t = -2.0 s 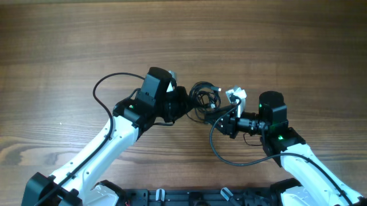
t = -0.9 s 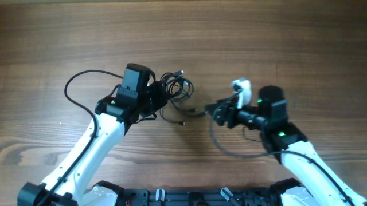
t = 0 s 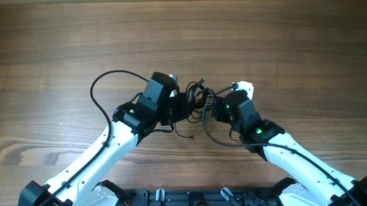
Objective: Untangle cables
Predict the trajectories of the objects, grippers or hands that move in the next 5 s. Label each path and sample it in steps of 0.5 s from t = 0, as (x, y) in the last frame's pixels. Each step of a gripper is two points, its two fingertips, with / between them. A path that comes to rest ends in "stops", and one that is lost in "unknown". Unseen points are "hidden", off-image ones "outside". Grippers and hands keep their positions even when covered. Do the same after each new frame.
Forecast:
thick black cable: (198, 100) (214, 102) (215, 102) (212, 99) (206, 96) (198, 95) (190, 94) (170, 87) (167, 95) (177, 105) (183, 108)
thin black cable: (192, 113) (204, 113) (205, 113) (206, 113) (206, 112) (206, 108) (205, 104) (197, 114) (181, 126) (184, 137) (184, 141)
robot's left gripper: (191, 107)/(191, 107) (180, 102)/(180, 102) (180, 105)/(188, 99) (179, 108)/(191, 99) (184, 107)/(198, 101) (198, 118)/(212, 101) (193, 111)/(194, 110) (157, 88)/(157, 88) (154, 94)/(154, 94) (164, 102)/(164, 102) (163, 100)/(185, 111)
robot's right gripper: (216, 100)/(233, 104) (243, 105)/(261, 113) (228, 101)/(242, 105) (211, 90)/(218, 96) (203, 83)/(203, 83) (203, 84)/(203, 84) (220, 82)/(220, 82) (236, 93)/(242, 100) (184, 123)/(192, 113) (183, 110)/(195, 103) (188, 106)/(188, 106)

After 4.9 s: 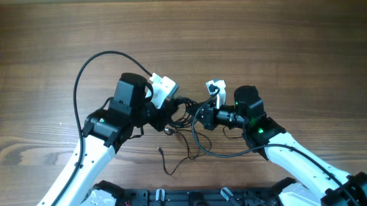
thick black cable: (182, 112) (186, 96) (189, 99) (188, 100) (174, 97) (172, 100) (174, 104) (166, 105) (158, 98) (171, 95) (174, 98)
thin black cable: (185, 143) (181, 135) (179, 136) (180, 133) (163, 125) (160, 124) (161, 125) (162, 123) (161, 117) (159, 117) (163, 119)
robot's left gripper: (173, 105)/(178, 109) (175, 117)/(189, 107) (175, 114)/(187, 101) (182, 113)/(186, 103) (157, 98)/(157, 98) (172, 98)/(172, 98) (173, 98)/(173, 98) (137, 102)/(138, 102) (131, 97)/(131, 97) (168, 88)/(168, 88) (163, 89)/(163, 89)
robot's right gripper: (187, 109)/(187, 109) (194, 97)/(194, 97) (192, 100)/(192, 100) (189, 98)/(189, 98) (197, 112)/(205, 114) (193, 108)/(198, 103) (185, 112)/(188, 110) (188, 110)/(188, 110) (211, 115)/(219, 120) (198, 105)/(211, 103) (192, 113)/(200, 106)

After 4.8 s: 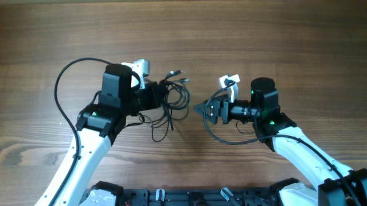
thick black cable: (175, 97) (173, 99) (171, 102) (172, 106) (176, 112) (178, 113) (177, 113) (179, 114) (178, 114) stops
thin black cable: (159, 119) (169, 119) (179, 119) (180, 120) (168, 120) (163, 117) (163, 117) (166, 121) (166, 117) (165, 113) (166, 109)
robot's left gripper: (166, 90)/(166, 90) (162, 93)/(162, 93) (158, 93)/(158, 92) (130, 89)/(130, 89) (185, 96)/(185, 96) (181, 92)/(181, 92) (175, 88)/(175, 88) (191, 98)/(191, 98) (166, 89)/(166, 89) (153, 97)/(153, 97) (156, 102)/(156, 102)
robot's right gripper: (195, 108)/(204, 103) (174, 122)/(185, 109) (193, 114)/(194, 114) (208, 107)/(221, 105) (196, 104)/(204, 102) (198, 114)/(201, 114) (187, 109)/(192, 112) (199, 109)/(206, 117) (199, 103)/(211, 107) (187, 111)/(196, 117) (178, 114)/(182, 123)

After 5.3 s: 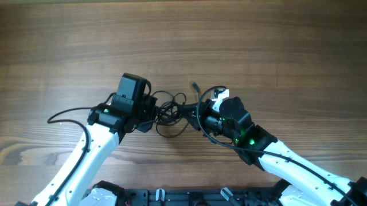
thick black cable: (174, 113) (183, 111) (183, 113) (193, 119) (193, 121) (189, 118) (179, 110) (169, 101) (166, 101) (166, 105) (152, 104)
thin black cable: (169, 107) (175, 112) (174, 104) (181, 112) (178, 108) (177, 104) (176, 99) (174, 94) (170, 93) (170, 104) (150, 110)
robot's left gripper: (156, 110)/(157, 110) (159, 110)/(173, 100) (164, 119)/(185, 112) (170, 114)/(184, 118) (172, 130)/(189, 127) (185, 136)/(185, 136) (168, 101)/(168, 101) (153, 94)/(153, 94) (154, 95)/(154, 95) (144, 107)/(144, 107) (97, 100)/(97, 100)
robot's right gripper: (180, 108)/(180, 109) (184, 107)/(185, 107) (193, 106)/(195, 112) (196, 115)/(196, 115) (225, 104)/(243, 119) (228, 110)/(248, 123) (212, 108)/(230, 113) (190, 115)/(202, 106) (174, 107)/(174, 107) (201, 92)/(201, 91) (240, 82)/(245, 85)

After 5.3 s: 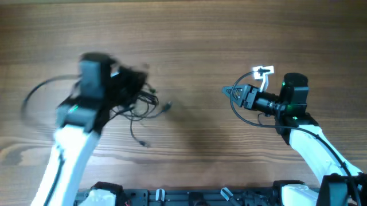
thick black cable: (143, 103) (164, 95) (164, 95) (164, 95) (164, 95) (165, 96) (178, 100) (191, 103) (204, 107) (197, 109) (194, 110)
thin black cable: (138, 114) (156, 103) (157, 103) (157, 103) (157, 103) (157, 104) (174, 105) (191, 106) (208, 108) (204, 112) (204, 113)
robot's left gripper: (142, 83)/(146, 74) (147, 94)/(162, 85) (157, 93)/(166, 88) (158, 94)/(165, 90) (159, 99)/(162, 96) (159, 96)/(159, 96) (165, 81)/(165, 81) (172, 84)/(172, 84) (107, 65)/(107, 65) (114, 71)/(118, 64) (175, 82)/(192, 79)
robot's right gripper: (223, 89)/(229, 91) (228, 98)/(239, 103) (222, 103)/(234, 107) (222, 104)/(235, 109) (223, 106)/(236, 111) (224, 108)/(237, 114) (182, 103)/(190, 102) (177, 95)/(177, 95) (238, 103)/(238, 103) (208, 86)/(209, 86) (208, 79)/(208, 79)

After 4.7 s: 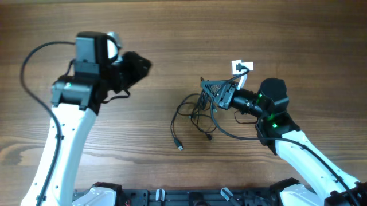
thick black cable: (194, 110) (194, 110) (194, 110) (180, 95) (139, 63) (125, 52) (154, 56) (158, 59) (129, 51) (142, 55) (165, 63)
thin black cable: (203, 114) (204, 113) (206, 111) (198, 95) (163, 76) (138, 82) (158, 84) (157, 86) (162, 86) (168, 86) (173, 87)
robot's left gripper: (138, 70)/(148, 63) (188, 86)/(205, 85) (210, 90)/(220, 92) (180, 86)/(181, 86) (82, 57)/(83, 57) (130, 53)/(130, 53) (140, 55)/(140, 55) (146, 58)/(146, 58) (117, 53)/(117, 53) (118, 54)/(118, 54) (157, 65)/(158, 65)
robot's right gripper: (202, 83)/(202, 83) (215, 77)/(215, 77) (218, 77)/(218, 77) (260, 72)/(260, 72) (327, 79)/(327, 79) (245, 81)/(257, 84) (196, 73)/(208, 72) (173, 77)/(174, 78) (225, 98)/(225, 99) (253, 86)/(273, 99) (201, 80)/(207, 76)

